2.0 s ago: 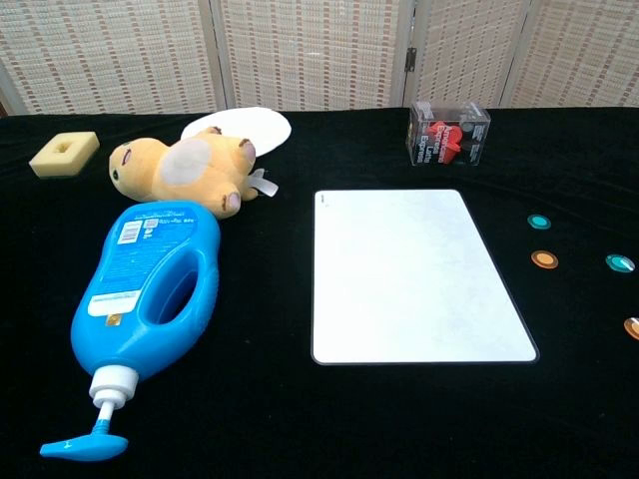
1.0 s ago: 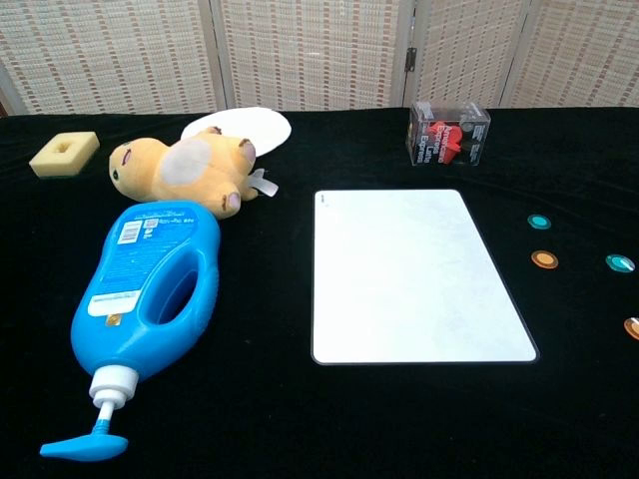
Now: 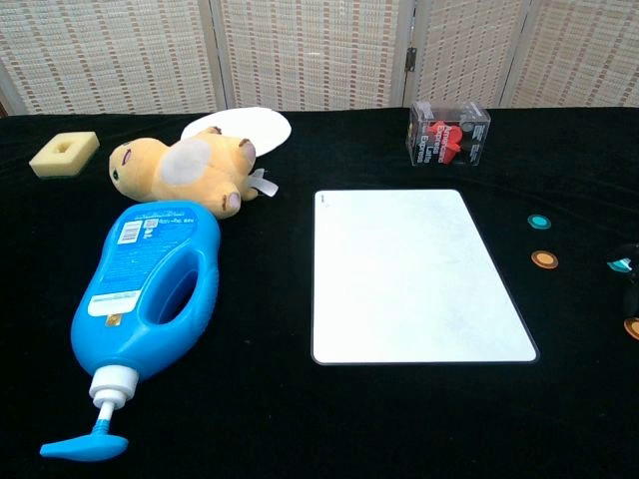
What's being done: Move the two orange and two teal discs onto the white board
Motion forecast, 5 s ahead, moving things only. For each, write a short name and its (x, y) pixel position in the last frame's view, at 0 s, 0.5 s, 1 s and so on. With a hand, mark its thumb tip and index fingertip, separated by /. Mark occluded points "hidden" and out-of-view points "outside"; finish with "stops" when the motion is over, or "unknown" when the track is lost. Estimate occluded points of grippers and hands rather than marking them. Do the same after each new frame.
orange disc: (637, 328) (637, 330) (631, 326) (581, 301) (449, 290) (404, 321) stops
robot hand: (637, 342)/(628, 314) (637, 341)/(632, 318) (637, 338)/(624, 314) (598, 314)/(572, 288) (464, 299)/(438, 275) (423, 315)/(385, 288) (501, 256)/(457, 211) (535, 259)/(506, 232) (554, 269)/(528, 244) (553, 270)/(533, 251) (554, 266)/(536, 247)

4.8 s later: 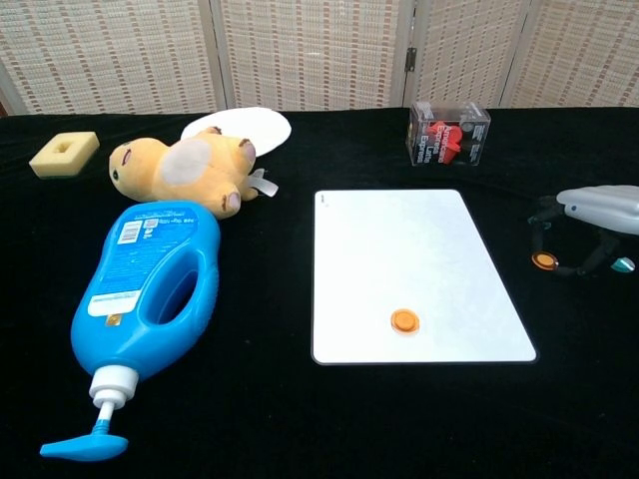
orange disc: (545, 260) (541, 250) (469, 289) (452, 312) (443, 322) stops
teal disc: (620, 263) (620, 263) (620, 263) hidden hidden (620, 263) (620, 263) (620, 263) (620, 263) (617, 260) (585, 252)
robot hand: (555, 270)/(538, 251) (552, 260)/(533, 242) (482, 302)/(457, 280) (466, 324)/(440, 303) (459, 324)/(418, 292) (565, 254)/(528, 220) (630, 265)/(607, 234) (634, 273)/(610, 248) (631, 273)/(604, 253) (626, 271)/(605, 253) (592, 263)/(574, 245)

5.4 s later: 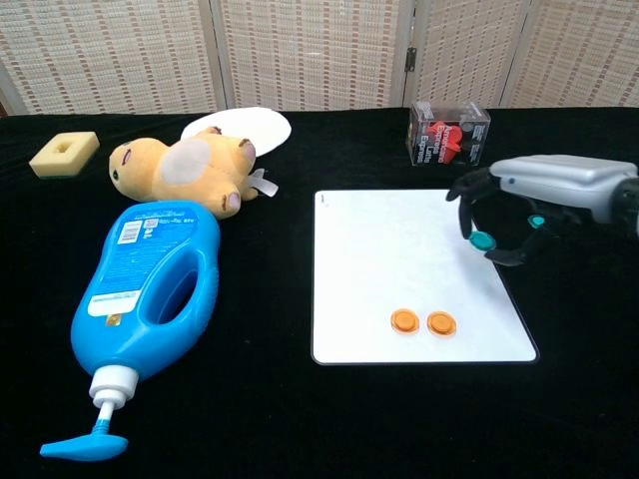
teal disc: (482, 241) (402, 255) (393, 262) (391, 271) stops
teal disc: (539, 222) hidden hidden hidden (539, 222) (539, 222) (539, 222) (540, 223) (536, 222) (500, 229) (447, 253)
robot hand: (487, 254)/(467, 237) (408, 268)/(389, 252) (403, 266)/(380, 243) (441, 236)/(406, 197) (531, 223)/(507, 199) (548, 226)/(528, 207) (549, 229)/(532, 213) (548, 232)/(532, 216) (544, 230)/(529, 215) (508, 239)/(491, 223) (457, 264)/(437, 247)

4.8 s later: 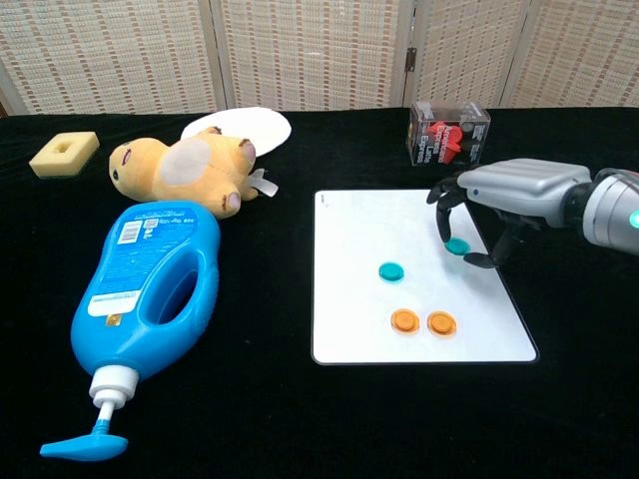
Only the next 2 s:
teal disc: (457, 246) (432, 262) (425, 265) (427, 273) (427, 273)
robot hand: (466, 257)/(446, 241) (442, 273)/(422, 256) (435, 276)/(414, 259) (450, 249)/(417, 219) outside

